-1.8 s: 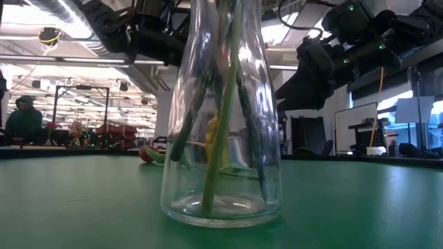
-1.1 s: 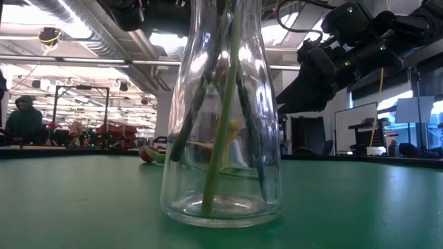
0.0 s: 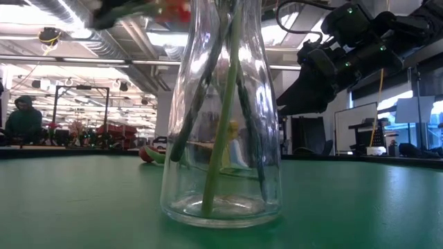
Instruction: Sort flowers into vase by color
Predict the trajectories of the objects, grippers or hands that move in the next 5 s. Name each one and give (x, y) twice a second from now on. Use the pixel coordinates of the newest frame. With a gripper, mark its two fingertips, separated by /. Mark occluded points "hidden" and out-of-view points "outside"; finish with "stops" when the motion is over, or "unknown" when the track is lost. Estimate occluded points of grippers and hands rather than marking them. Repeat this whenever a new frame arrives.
red gladiolus flower: (147, 9) (87, 97) (53, 136) (50, 149) stops
white flower with long green stem: (237, 159) (237, 159) (237, 159) (237, 159) (237, 159) (247, 159) (292, 147) (316, 79) (346, 12) hidden hidden
robot's left gripper: (149, 12)/(150, 11) (64, 100)/(64, 100) (1, 132)/(6, 125) (4, 134)/(9, 121) (45, 112)/(49, 98) (79, 92)/(79, 79) (78, 92)/(77, 79) (83, 88)/(83, 76) (118, 24)/outside outside outside
robot's right gripper: (276, 105)/(281, 115) (275, 102)/(281, 115) (271, 110)/(282, 128) (237, 122)/(255, 136) (225, 148)/(248, 160) (217, 164)/(239, 171) (241, 158)/(242, 158) (271, 95)/(272, 95) outside outside outside

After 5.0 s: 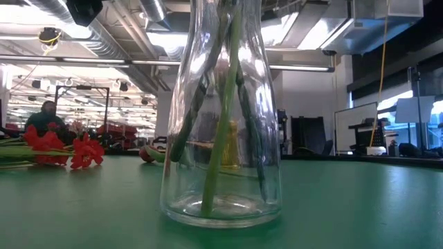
white flower with long green stem: hidden hidden hidden hidden hidden hidden hidden hidden hidden (262, 4) (262, 31)
clear glass vase: (222, 118) (222, 118) (222, 118) (222, 118) (222, 118) (222, 118) (226, 118) (231, 118) (230, 120) (239, 121) (239, 121)

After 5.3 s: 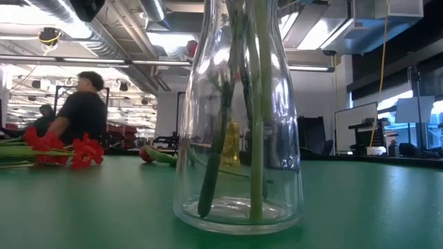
red gladiolus flower: (50, 149) (50, 149) (50, 149) (50, 149) (50, 149) (50, 149) (55, 148) (79, 102) (111, 33) hidden hidden
white flower with long green stem: (264, 62) (271, 107) stops
robot's left gripper: outside outside (70, 42)/(63, 19) outside outside outside outside outside (141, 2)/(141, 2) outside (243, 13)/(244, 13)
robot's right gripper: outside outside outside outside outside/(292, 4) (300, 31)/(293, 50) (305, 36)/(294, 56) (304, 39)/(293, 58) (302, 42)/(290, 57) (293, 61)/(282, 75) (292, 58)/(281, 74)

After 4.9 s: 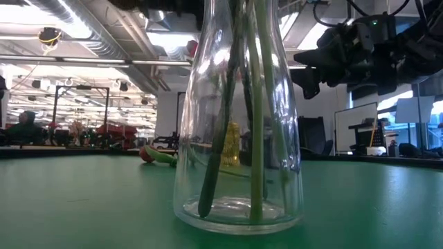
red gladiolus flower: hidden hidden (201, 7) hidden hidden hidden hidden hidden hidden (221, 42) (221, 54)
robot's left gripper: (239, 5)/(239, 5) (229, 15)/(229, 15) (219, 24)/(219, 24) (215, 7)/(215, 7) (215, 16)/(215, 16) (216, 31)/(216, 31) (218, 31)/(219, 31) (224, 57)/(224, 57) (224, 76)/(226, 76) (219, 75)/(231, 74) (217, 62)/(229, 59)
robot's right gripper: (292, 59)/(282, 75) (292, 60)/(281, 75) (286, 65)/(279, 79) (285, 69)/(279, 83) (285, 70)/(279, 83) (286, 73)/(280, 87) (285, 74)/(280, 88) stops

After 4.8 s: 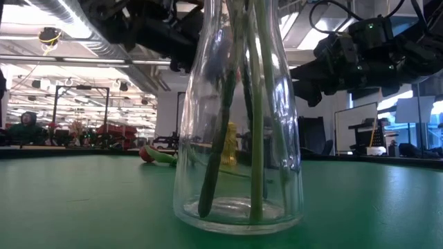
red gladiolus flower: (221, 50) (221, 61) stops
red bud flower with green leaf: (186, 162) (186, 162) (186, 162) (186, 162) (186, 162) (186, 162) (187, 161) (170, 158) (168, 109) (171, 54) (179, 22)
robot's left gripper: (218, 70)/(230, 68) (204, 59)/(215, 55) (171, 71)/(182, 65) (130, 117)/(148, 102) (149, 136)/(169, 118) (149, 162)/(172, 147) (156, 163)/(175, 153) (167, 161)/(168, 161) (182, 96)/(182, 96) (166, 31)/(166, 31) outside
robot's right gripper: (285, 76)/(280, 89) (285, 78)/(280, 93) (287, 86)/(284, 104) (285, 84)/(283, 102) (288, 80)/(284, 99) (296, 71)/(289, 94) (296, 68)/(289, 91) (296, 71)/(289, 93) (293, 72)/(287, 93) (288, 82)/(286, 96) (290, 91)/(287, 102)

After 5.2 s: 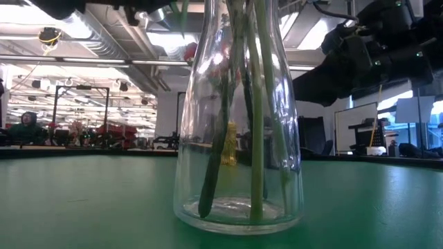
red bud flower with green leaf: (183, 14) (192, 10) (201, 7) (202, 6) hidden hidden hidden hidden hidden hidden hidden
robot's left gripper: outside (187, 4)/(187, 4) outside outside (211, 4)/(211, 4) outside outside (207, 6)/(207, 6) (207, 2)/(207, 2) outside (211, 4)/(211, 4)

